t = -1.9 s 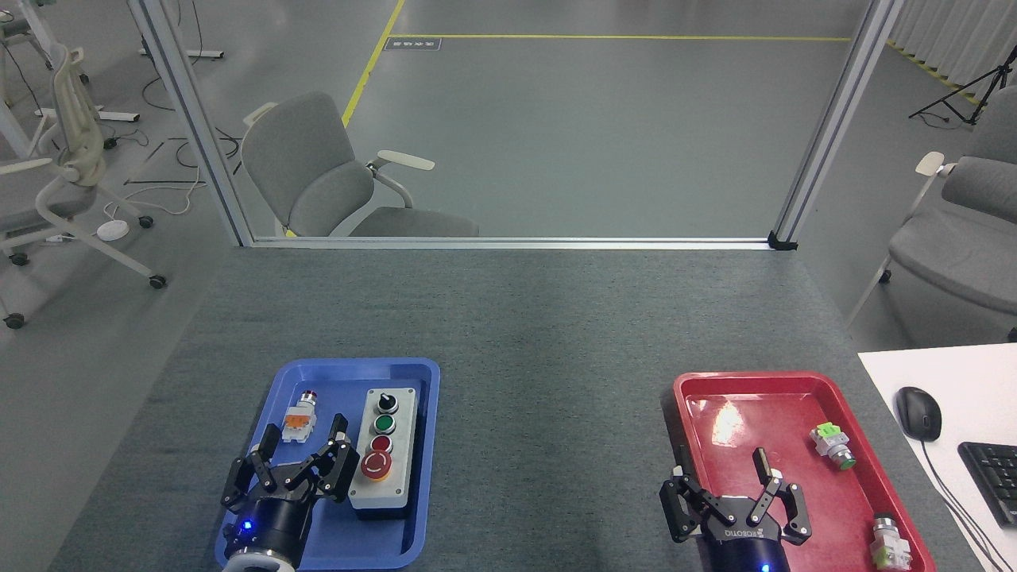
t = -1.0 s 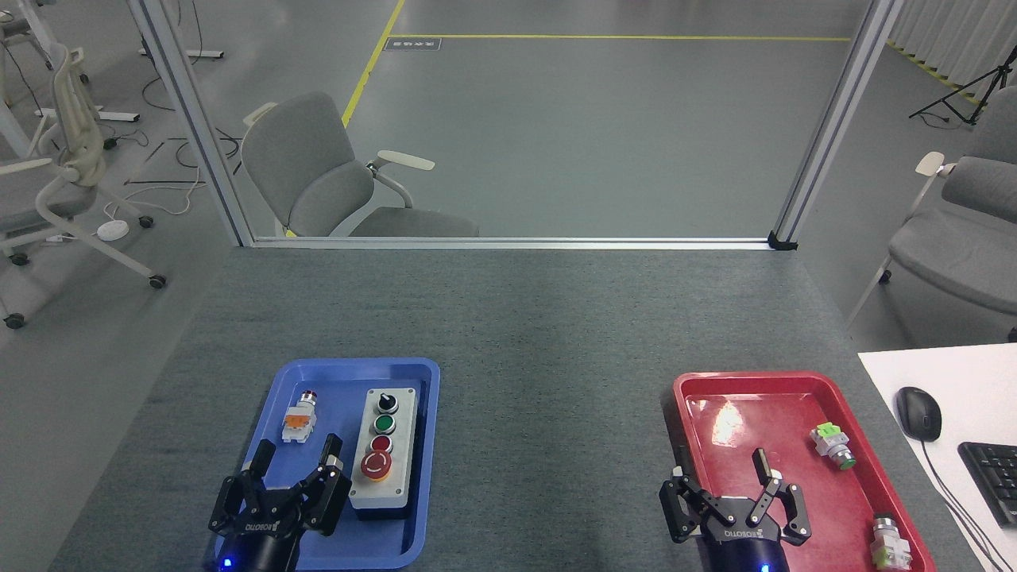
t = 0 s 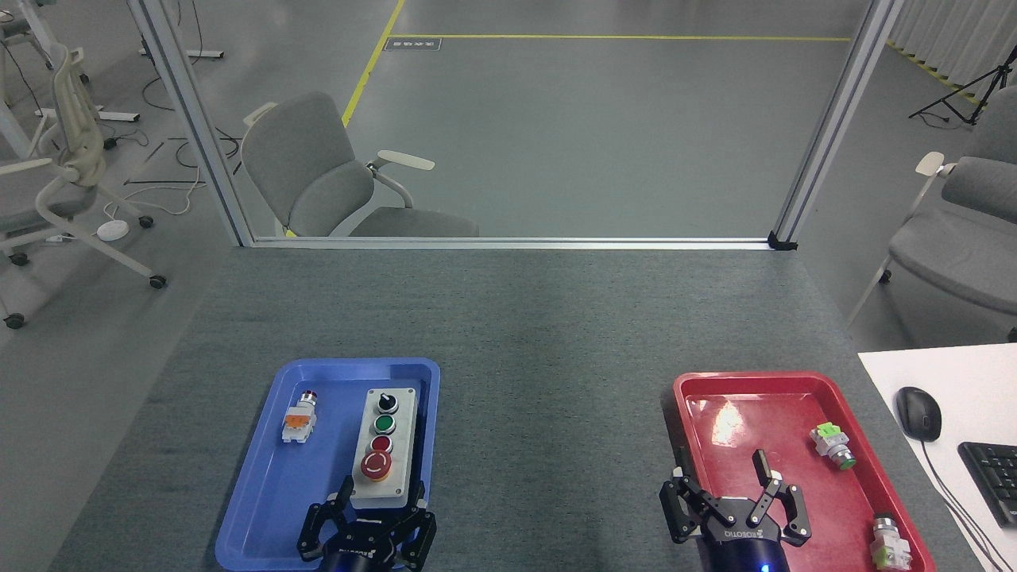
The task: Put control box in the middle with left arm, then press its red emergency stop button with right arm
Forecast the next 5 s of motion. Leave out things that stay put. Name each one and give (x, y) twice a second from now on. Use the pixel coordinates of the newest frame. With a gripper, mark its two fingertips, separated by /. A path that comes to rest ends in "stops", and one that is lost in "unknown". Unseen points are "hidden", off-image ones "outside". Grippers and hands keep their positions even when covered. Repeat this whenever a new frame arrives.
grey control box with buttons: (383, 450) (383, 450) (383, 450) (383, 450) (383, 450) (380, 444) (387, 437) (402, 391) (490, 412) (557, 442) (570, 451)
robot's left gripper: (350, 477)/(413, 479) (326, 472)/(390, 471) (332, 475)/(396, 474) (350, 474)/(411, 473) (350, 466)/(410, 463) (357, 464)/(399, 463) (385, 453)/(385, 453) (377, 397)/(377, 397) (521, 434)/(521, 434) (546, 461)/(546, 461) (560, 462)/(560, 462)

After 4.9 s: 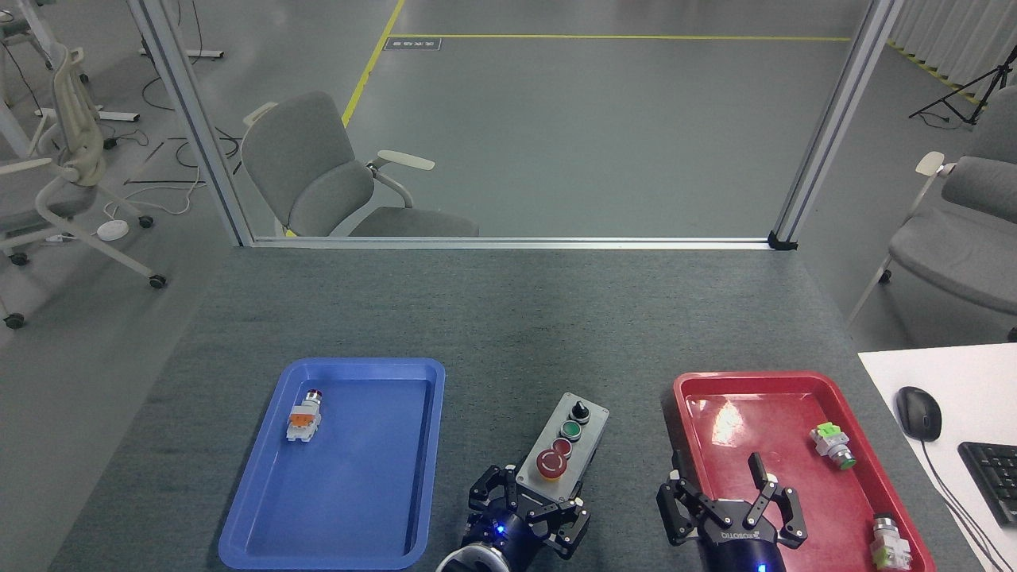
grey control box with buttons: (564, 451) (589, 450) (592, 455) (590, 456) (586, 456) (583, 460) stops
robot's left gripper: (555, 464)/(555, 464) (580, 463)/(580, 463) (581, 465)/(590, 469) (562, 465)/(599, 481) (548, 460)/(604, 484) (539, 462)/(596, 487) (436, 464)/(491, 490) (258, 409)/(320, 412) (196, 400)/(259, 392) (183, 415)/(250, 407) (186, 421)/(252, 412)
robot's right gripper: (746, 450)/(679, 449) (738, 451)/(675, 450) (733, 448)/(678, 448) (719, 444)/(684, 444) (692, 443)/(692, 443) (669, 443)/(669, 443) (607, 443)/(607, 443) (581, 457)/(581, 457) (571, 470)/(571, 470) (579, 449)/(579, 449) (697, 444)/(630, 449)

